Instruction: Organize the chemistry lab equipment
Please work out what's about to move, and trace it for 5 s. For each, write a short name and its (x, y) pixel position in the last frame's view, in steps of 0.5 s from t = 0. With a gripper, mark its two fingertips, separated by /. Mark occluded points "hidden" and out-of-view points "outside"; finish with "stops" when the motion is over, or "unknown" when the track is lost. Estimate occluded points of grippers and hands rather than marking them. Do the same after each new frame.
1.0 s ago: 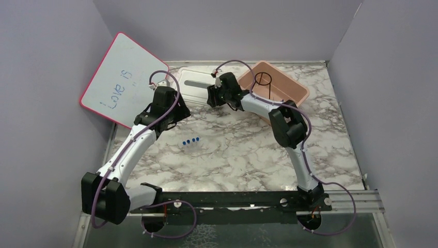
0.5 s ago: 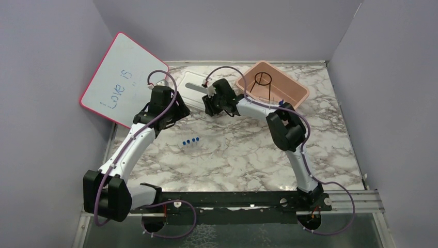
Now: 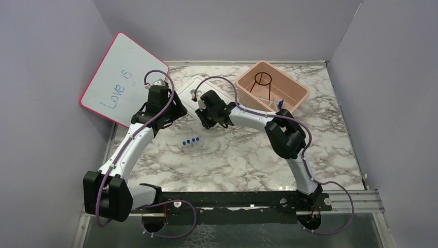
white bin lid: (204, 101) (202, 102) (203, 102) (195, 98) (196, 102) (194, 104) (199, 95) (229, 74) (255, 70) (278, 71) (276, 76)
robot's left gripper: (174, 115)/(185, 109) (169, 116)/(181, 109) (170, 122)/(180, 113) (175, 114)/(184, 102) (181, 105)/(186, 97) (185, 101)/(186, 99) (183, 92)/(184, 90) (208, 64)/(209, 62) (251, 59)/(252, 57) (267, 65)/(268, 63) (263, 74)/(264, 72)
robot's right gripper: (203, 125)/(207, 122) (196, 118)/(199, 115) (197, 117)/(198, 116) (192, 110)/(193, 109) (192, 114)/(192, 114) (191, 115)/(193, 113) (211, 83)/(217, 80) (281, 69)/(290, 73) (314, 91)/(321, 99) (320, 94)/(326, 102) (309, 95)/(316, 102)

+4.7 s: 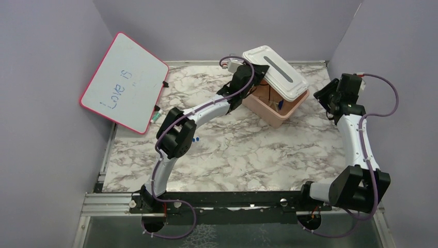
white bin lid: (276, 73) (275, 79) (275, 83) (274, 85) stops
robot's left gripper: (265, 68)/(267, 66) (262, 79)/(263, 77) (261, 82)/(262, 80) (255, 91)/(259, 83) (237, 96)/(244, 86) (228, 92)/(238, 81) (233, 91)/(241, 84) (235, 88)/(240, 85) (228, 85)/(238, 80) (187, 73)/(207, 70) (152, 99)/(177, 97)
robot's right gripper: (317, 94)/(324, 102) (306, 95)/(313, 102) (303, 94)/(309, 100) (303, 95)/(307, 98) (302, 93)/(306, 96) (301, 94)/(304, 97) (300, 94)/(304, 97) (300, 95)/(304, 98) (302, 90)/(309, 93) (307, 93)/(317, 98) (317, 107)/(332, 115)

